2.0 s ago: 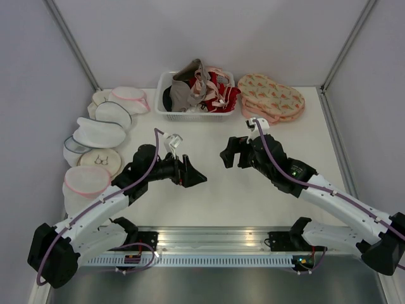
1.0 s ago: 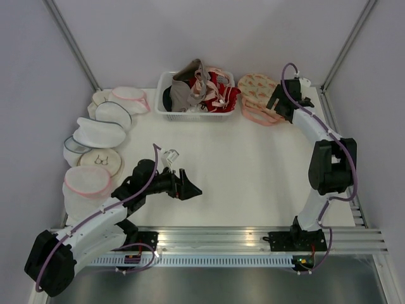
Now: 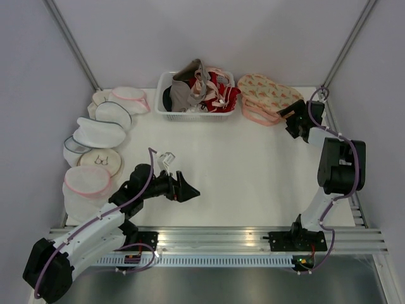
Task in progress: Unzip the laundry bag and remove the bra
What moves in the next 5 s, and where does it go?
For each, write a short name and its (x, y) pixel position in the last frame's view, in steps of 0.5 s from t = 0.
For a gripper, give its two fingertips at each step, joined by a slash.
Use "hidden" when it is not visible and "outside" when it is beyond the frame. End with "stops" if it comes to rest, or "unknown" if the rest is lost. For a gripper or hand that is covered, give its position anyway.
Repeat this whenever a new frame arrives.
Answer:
peach floral-print laundry bag: (271, 97) (271, 97) (270, 92) (279, 95) (251, 135) (222, 181) (211, 180) (206, 176) (204, 174) (202, 170) (197, 165)
robot's left gripper: (188, 188)/(199, 192) (187, 189)/(199, 193) (187, 189)/(198, 193) (185, 189)/(197, 193) (177, 173)/(191, 177) (166, 167)/(182, 168) (182, 180)/(198, 182) (170, 184)/(187, 184) (185, 183)/(196, 185) (199, 188)/(199, 188) (187, 175)/(187, 175)
robot's right gripper: (279, 113)/(287, 127) (282, 104)/(288, 117) (283, 104)/(283, 104) (313, 92)/(313, 92) (277, 131)/(277, 131) (245, 170)/(245, 170) (226, 167)/(226, 167) (222, 159)/(222, 159) (221, 159)/(221, 159) (220, 158)/(223, 156) (238, 148)/(250, 144)

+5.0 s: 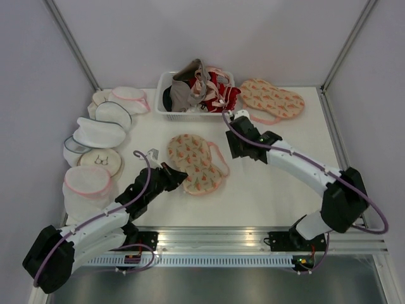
peach floral-print laundry bag: (196, 164) (201, 163) (206, 163) (211, 163) (209, 160) (211, 161) (212, 167) (216, 173) (218, 177) (221, 173) (215, 176)
robot's left gripper: (186, 174)/(186, 174) (192, 168)/(192, 168) (199, 166)/(199, 166) (202, 172)/(202, 172) (203, 176)/(203, 176) (205, 178)/(205, 178) (206, 182)/(206, 182) (206, 181)/(206, 181) (187, 183)/(194, 181) (199, 201)/(207, 191) (216, 203)/(222, 189)
robot's right gripper: (235, 151)/(247, 147) (208, 204)/(218, 196) (203, 207)/(214, 200) (199, 203)/(211, 195) (196, 193)/(206, 188) (206, 187)/(206, 187) (213, 195)/(213, 195) (219, 199)/(219, 199) (226, 204)/(226, 204) (226, 202)/(226, 202) (217, 203)/(217, 203)

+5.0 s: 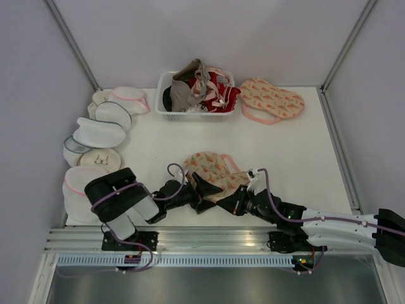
peach floral-print laundry bag: (215, 176) (216, 177) (217, 169) (210, 166) (206, 165) (204, 165) (200, 168) (196, 167) (197, 167) (196, 163) (202, 164)
robot's left gripper: (216, 203)/(222, 189) (221, 193)/(221, 193) (219, 181)/(219, 181) (213, 177)/(213, 177) (210, 176)/(210, 176) (210, 175)/(210, 175) (201, 176)/(201, 176) (197, 176)/(197, 176) (197, 176)/(197, 176) (198, 175)/(198, 175) (202, 175)/(202, 175)
robot's right gripper: (217, 203)/(217, 203) (224, 205)/(224, 205) (224, 203)/(235, 198) (223, 199)/(234, 197) (216, 199)/(225, 197) (223, 193)/(223, 193) (240, 197)/(240, 197) (234, 200)/(238, 199) (208, 211)/(215, 208) (220, 194)/(220, 194) (223, 201)/(223, 201)

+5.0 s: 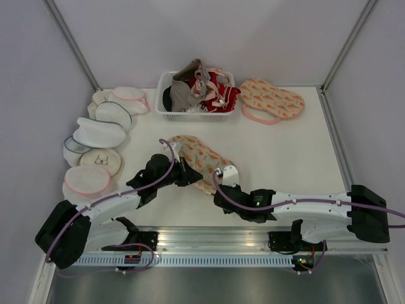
peach floral-print laundry bag: (202, 164) (215, 170) (209, 168) (205, 169) (210, 169) (212, 167) (212, 165) (209, 165) (200, 164) stops
robot's left gripper: (201, 175)/(201, 175) (202, 174)/(215, 172) (188, 195)/(201, 188) (197, 192)/(200, 189) (201, 187)/(201, 187) (204, 186)/(204, 186) (204, 183)/(204, 183) (200, 182)/(200, 182) (192, 183)/(192, 183) stops
robot's right gripper: (223, 199)/(223, 199) (218, 210)/(218, 210) (202, 200)/(202, 200) (196, 204)/(196, 204) (201, 201)/(201, 201) (207, 199)/(207, 199) (209, 197)/(209, 197) (204, 197)/(204, 197) (202, 203)/(210, 200) (195, 203)/(203, 200) (193, 198)/(200, 195)

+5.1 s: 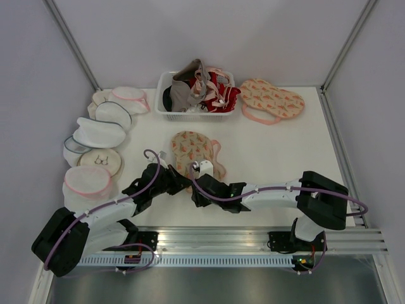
peach floral-print laundry bag: (197, 162) (198, 162) (200, 164) (204, 165) (220, 158) (223, 168) (220, 174) (220, 167) (218, 172) (216, 172) (215, 168)
robot's left gripper: (192, 182)/(192, 182) (193, 182)/(193, 182) (194, 185)/(194, 185) (192, 184)/(192, 184) (198, 172)/(209, 169) (187, 187)/(199, 180) (184, 195)/(195, 186) (179, 197)/(189, 185) (187, 191)/(195, 179) (191, 182)/(191, 182) (186, 173)/(186, 173)
robot's right gripper: (193, 197)/(198, 194) (193, 190)/(193, 190) (204, 199)/(204, 199) (223, 198)/(223, 198) (236, 189)/(236, 189) (214, 202)/(214, 202) (200, 197)/(200, 197) (199, 193)/(199, 193) (192, 197)/(192, 197) (193, 196)/(193, 196) (230, 190)/(230, 190)

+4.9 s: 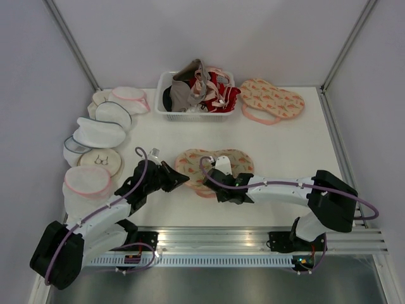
peach floral-print laundry bag: (215, 171) (218, 159) (225, 160) (216, 167) (211, 168) (203, 163) (217, 151) (219, 154) (216, 164) stops
robot's left gripper: (188, 177)/(188, 177) (190, 153)/(190, 153) (187, 147)/(199, 140) (189, 185)/(201, 177) (205, 182)/(205, 182) (197, 175)/(197, 175) (206, 159)/(206, 159) (186, 166)/(201, 160) (181, 186)/(193, 178) (194, 188)/(195, 188) (196, 185)/(196, 184)
robot's right gripper: (222, 193)/(222, 193) (241, 186)/(241, 186) (228, 194)/(228, 194) (201, 193)/(201, 193) (196, 194)/(196, 194) (215, 201)/(215, 201) (238, 186)/(238, 186) (235, 186)/(235, 186) (203, 199)/(203, 199) (201, 199)/(201, 199) (219, 194)/(219, 194)

